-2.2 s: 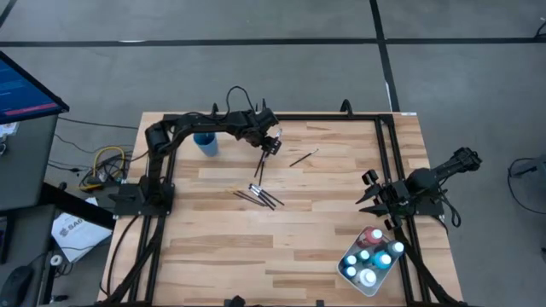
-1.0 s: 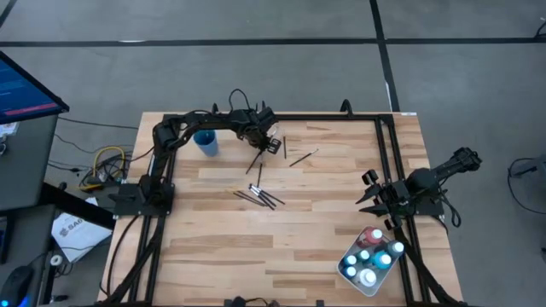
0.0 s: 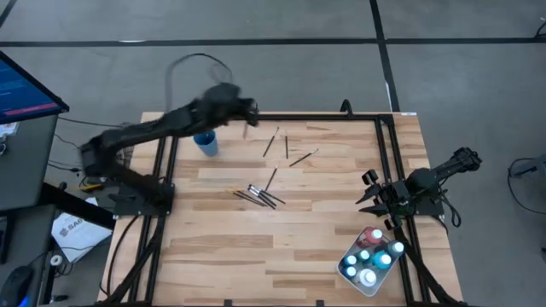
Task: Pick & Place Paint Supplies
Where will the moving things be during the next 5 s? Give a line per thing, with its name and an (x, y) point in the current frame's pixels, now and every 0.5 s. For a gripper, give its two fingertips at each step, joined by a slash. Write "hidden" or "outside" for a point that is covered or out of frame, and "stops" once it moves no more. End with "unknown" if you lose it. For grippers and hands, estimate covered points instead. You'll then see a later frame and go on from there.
thin black paintbrush: (247, 123) (203, 124) (202, 131) (201, 136) hidden hidden (201, 137) stops
robot's left gripper: (253, 100)/(253, 100) (205, 103)/(206, 103) (201, 112)/(201, 112) (200, 115)/(203, 116) (209, 110)/(216, 113) (240, 110)/(246, 114) (273, 117)/(279, 122) (274, 127)/(280, 130) (272, 129)/(278, 133) (266, 140)/(273, 143) (266, 147)/(271, 149)

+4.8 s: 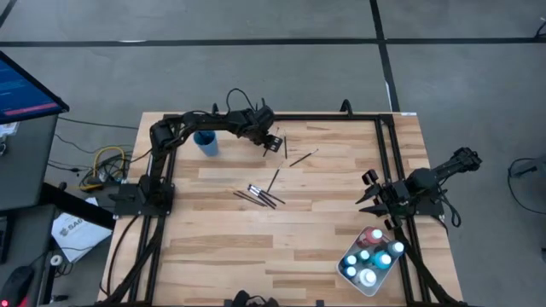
thin black paintbrush: (271, 142) (273, 144) (268, 156) (253, 170) (251, 169) (249, 169) (248, 169) (248, 169) (249, 169) (258, 166) (271, 162)
thin black paintbrush: (286, 144) (286, 146) (290, 152) (297, 156) stops
robot's left gripper: (266, 142)/(272, 145) (264, 151)/(268, 153) (262, 171)/(262, 171) (242, 180)/(242, 180) (243, 181)/(248, 183) (248, 152)/(253, 153) (255, 156)/(259, 158) (255, 152)/(260, 155) (254, 156)/(258, 158) (255, 159)/(255, 159) (259, 124)/(259, 124)

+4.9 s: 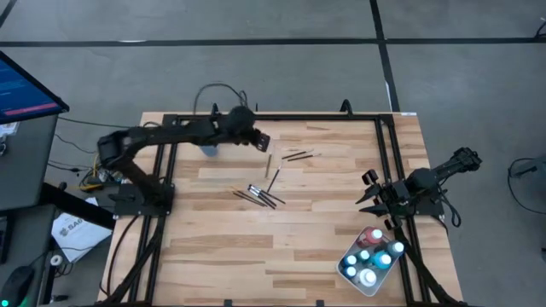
thin black paintbrush: (270, 162) (274, 163) (275, 163) (275, 163) (275, 163) (274, 163) (271, 162) (258, 169) (258, 165) stops
robot's left gripper: (264, 135)/(264, 135) (255, 121)/(255, 121) (249, 107)/(249, 107) (271, 137)/(277, 141) (275, 147)/(281, 151) (272, 151)/(278, 155) (270, 156)/(272, 157) (266, 159)/(266, 159) (258, 132)/(258, 132) (267, 137)/(267, 137) (273, 139)/(278, 143)

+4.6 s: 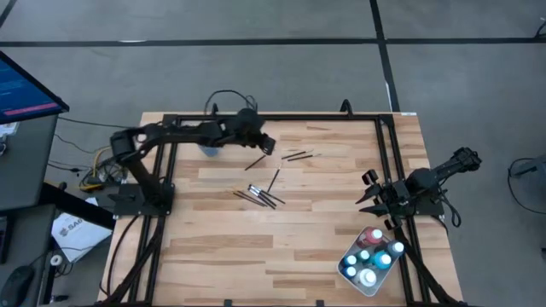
thin black paintbrush: (258, 161) (258, 161) (258, 161) (258, 161) (254, 154) (250, 147) (230, 137) (203, 131) (203, 136) hidden hidden
robot's left gripper: (272, 140)/(273, 140) (269, 138)/(274, 143) (268, 148)/(273, 152) (265, 152)/(270, 157) (263, 160)/(263, 160) (268, 150)/(268, 150) (236, 118)/(236, 118) (204, 109)/(204, 109) (206, 121)/(208, 121) (221, 124)/(227, 128) (234, 121)/(239, 126)

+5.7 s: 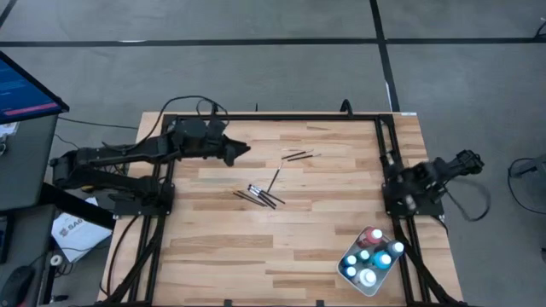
thin black paintbrush: (304, 158) (304, 158) (304, 158) (304, 158) (304, 158) (304, 158) (304, 158) (309, 161) (311, 163) (312, 166) (292, 158)
robot's left gripper: (247, 145)/(251, 148) (243, 135)/(244, 137) (223, 125)/(224, 125) (210, 129)/(213, 133) (202, 131)/(204, 135) (207, 132)/(209, 136) (210, 135)/(213, 139) (211, 137)/(213, 141) (211, 138)/(213, 142) (211, 139)/(213, 144) (213, 141)/(214, 146)
robot's right gripper: (385, 182)/(382, 176) (401, 145)/(398, 140) (373, 118)/(376, 117) (309, 127)/(313, 125) (314, 145)/(319, 145) (316, 151)/(321, 152) (315, 149)/(319, 151) (311, 155)/(314, 157) (312, 157)/(315, 158) (313, 159)/(314, 159) (293, 151)/(294, 151)

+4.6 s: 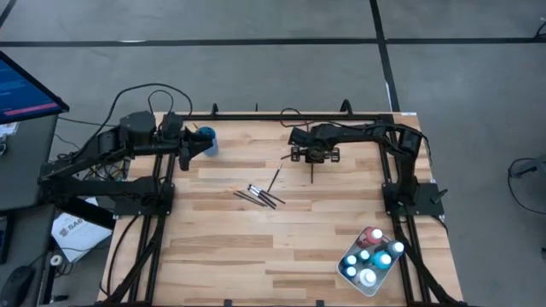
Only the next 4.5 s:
thin black paintbrush: (312, 167) (287, 155) (267, 147) (263, 146) (263, 146) (262, 148) (261, 149) (257, 147) (234, 127) (210, 119)
robot's left gripper: (212, 140)/(213, 144) (215, 140)/(217, 147) (235, 135)/(234, 142) (248, 141)/(245, 145) (257, 133)/(254, 137) (265, 133)/(262, 137) (264, 135)/(263, 137) (261, 139)/(261, 139) (233, 112)/(233, 112) (207, 112)/(207, 112)
robot's right gripper: (313, 160)/(313, 160) (287, 147)/(287, 147) (268, 138)/(268, 138) (264, 136)/(264, 136) (263, 138)/(263, 138) (263, 140)/(263, 140) (262, 143)/(262, 143) (262, 142)/(263, 142) (262, 138)/(268, 133) (262, 139)/(268, 134)

